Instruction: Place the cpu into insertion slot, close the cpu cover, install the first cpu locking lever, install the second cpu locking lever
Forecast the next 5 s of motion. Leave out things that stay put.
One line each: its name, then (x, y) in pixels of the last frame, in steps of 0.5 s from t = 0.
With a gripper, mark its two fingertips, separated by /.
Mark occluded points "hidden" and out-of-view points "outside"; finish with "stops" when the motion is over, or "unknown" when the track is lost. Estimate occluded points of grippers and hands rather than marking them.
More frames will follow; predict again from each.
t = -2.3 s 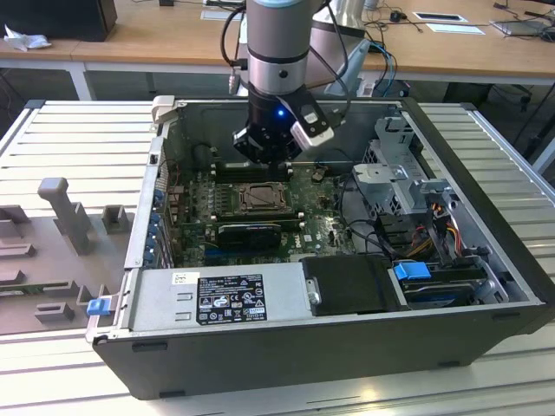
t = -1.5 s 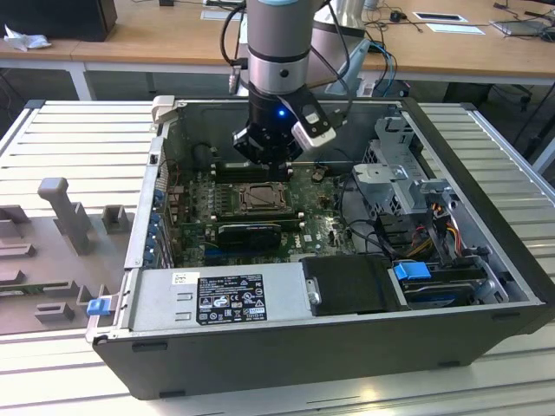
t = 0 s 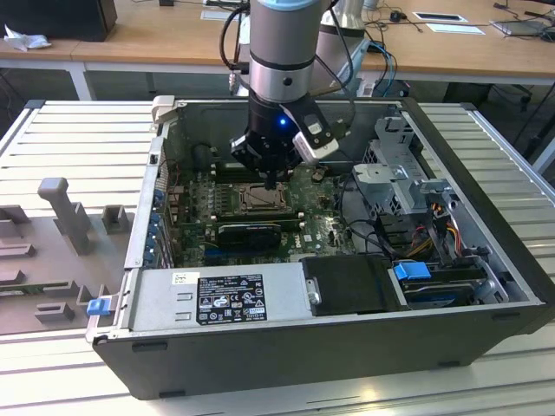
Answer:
gripper: (270, 188)/(270, 188) (269, 194)/(268, 194) (265, 197)/(265, 197) (260, 198)/(260, 198) (259, 195)/(258, 195) (259, 197)/(258, 197) (257, 199)/(257, 199) (252, 203)/(252, 204) (252, 206)/(252, 206) (251, 206)/(251, 206) (247, 209)/(247, 209)

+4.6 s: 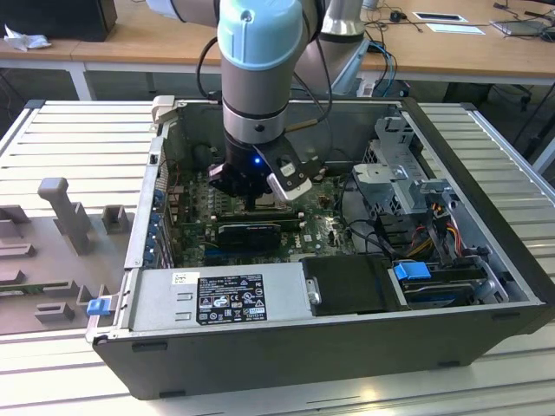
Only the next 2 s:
gripper: (251, 207)/(250, 207) (247, 209)/(246, 209) (244, 211)/(243, 211) stops

